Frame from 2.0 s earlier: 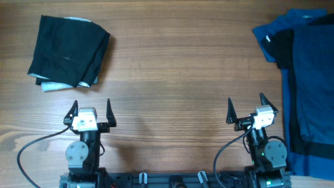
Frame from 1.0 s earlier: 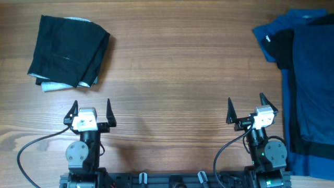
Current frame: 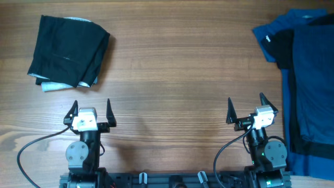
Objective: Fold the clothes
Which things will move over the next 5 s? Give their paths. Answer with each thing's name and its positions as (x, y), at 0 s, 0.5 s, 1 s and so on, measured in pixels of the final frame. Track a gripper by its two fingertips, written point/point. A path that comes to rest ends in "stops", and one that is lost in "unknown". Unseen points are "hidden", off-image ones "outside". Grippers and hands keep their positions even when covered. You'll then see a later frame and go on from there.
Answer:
robot's right gripper: (230, 99)/(259, 93) (232, 97)/(260, 93) (248, 48)/(281, 51) (265, 28)/(296, 31) (285, 26)/(316, 32) (278, 30)/(307, 35) (278, 29)/(306, 33) (279, 26)/(309, 28) (296, 22)/(326, 24) (293, 28)/(311, 31) (292, 36)/(310, 41)

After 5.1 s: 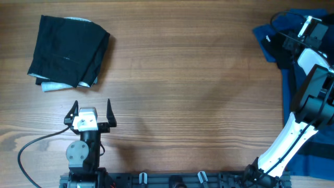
dark blue shorts: (315, 84) (315, 84) (315, 84) (314, 83) (291, 79) (215, 77) (200, 79) stops
robot's left gripper: (78, 101)/(107, 100) (78, 101)/(107, 100) (78, 101)/(107, 100) (78, 101)/(107, 100) (78, 101)/(107, 100) (78, 101)/(107, 100) (78, 101)/(107, 100) (78, 101)/(107, 100) (78, 101)/(107, 100) (78, 101)/(107, 100) (85, 98)/(114, 100)
robot's right gripper: (292, 36)/(309, 40) (295, 37)/(305, 40) (295, 39)/(307, 42) (310, 35)/(310, 35) (261, 28)/(262, 28) (150, 64)/(151, 64) (152, 77)/(164, 72) (222, 58)/(242, 62) (228, 57)/(251, 62) (228, 61)/(252, 66) (228, 63)/(252, 69)

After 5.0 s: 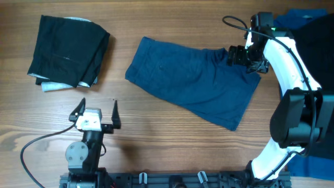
dark blue shorts: (200, 79) (200, 79) (200, 79) (200, 79) (196, 82) (191, 86) stops
robot's left gripper: (85, 98)/(114, 100) (100, 61)/(127, 65) (135, 64)/(152, 67) (136, 72)/(138, 72) (134, 85)/(134, 85) (132, 98)/(132, 98) (125, 88)/(128, 87) (123, 89)/(130, 87) (122, 89)/(130, 87) (122, 89)/(131, 86) (114, 91)/(134, 86)
robot's right gripper: (228, 63)/(252, 69) (225, 70)/(249, 76) (222, 93)/(237, 100) (220, 100)/(235, 107) (221, 91)/(241, 99) (231, 94)/(254, 104) (228, 104)/(241, 114) (230, 107)/(241, 117) (233, 107)/(242, 116) (234, 106)/(243, 115) (238, 107)/(238, 107)

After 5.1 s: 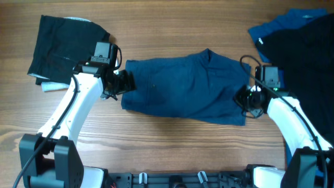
robot's left gripper: (114, 92)/(133, 86) (111, 99)/(134, 92) (117, 113)/(133, 105) (121, 109)/(134, 101) stops
robot's right gripper: (238, 101)/(238, 101) (232, 83)/(232, 83) (231, 81)/(231, 81) (231, 81)/(231, 81) (231, 81)/(231, 81) (234, 92)/(235, 93) (231, 102)/(237, 108) (232, 112)/(240, 119) (235, 111)/(242, 117) (238, 112)/(239, 112) (236, 109)/(241, 114)

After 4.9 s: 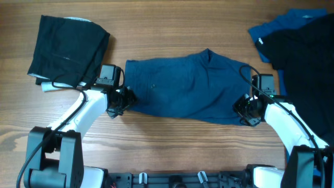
dark blue shorts: (190, 87) (190, 87) (190, 87) (190, 87) (189, 88) (187, 90) (186, 91) (186, 91) (186, 92) (188, 100) (188, 107)
robot's left gripper: (121, 110)/(135, 101) (120, 111)/(136, 100) (123, 109)/(140, 99) (130, 105)/(132, 104) (131, 105)/(131, 104) (126, 101)/(127, 101) (127, 96)/(127, 96) (134, 98)/(134, 97) (134, 100)/(135, 100) (135, 116)/(135, 116) (135, 121)/(135, 121)
robot's right gripper: (236, 109)/(241, 115) (238, 109)/(238, 110) (236, 102)/(236, 102) (236, 102)/(236, 102) (237, 98)/(237, 98) (243, 88)/(243, 88) (244, 85)/(244, 86) (237, 99)/(237, 99) (235, 108)/(235, 108) (231, 119)/(231, 119) (230, 130)/(230, 130)

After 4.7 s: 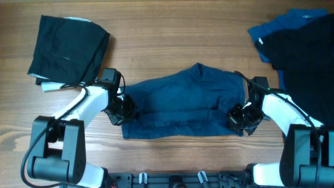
dark blue shorts: (188, 105) (188, 108) (182, 101) (179, 81) (179, 78) (178, 73) (177, 68) stops
robot's left gripper: (135, 120)/(135, 120) (133, 122)/(133, 122) (123, 77)/(123, 77) (122, 36)/(122, 36) (135, 29)/(135, 29) (122, 15)/(141, 6) (115, 20)/(127, 15) (124, 54)/(129, 52) (126, 47)/(126, 47) (140, 32)/(140, 32) (143, 47)/(143, 47)
robot's right gripper: (229, 129)/(229, 129) (236, 116)/(237, 116) (244, 74)/(244, 74) (246, 39)/(246, 39) (233, 28)/(233, 28) (230, 15)/(250, 19) (231, 18)/(253, 22) (224, 60)/(224, 60) (226, 61)/(226, 61) (205, 46)/(205, 46) (205, 63)/(205, 63)

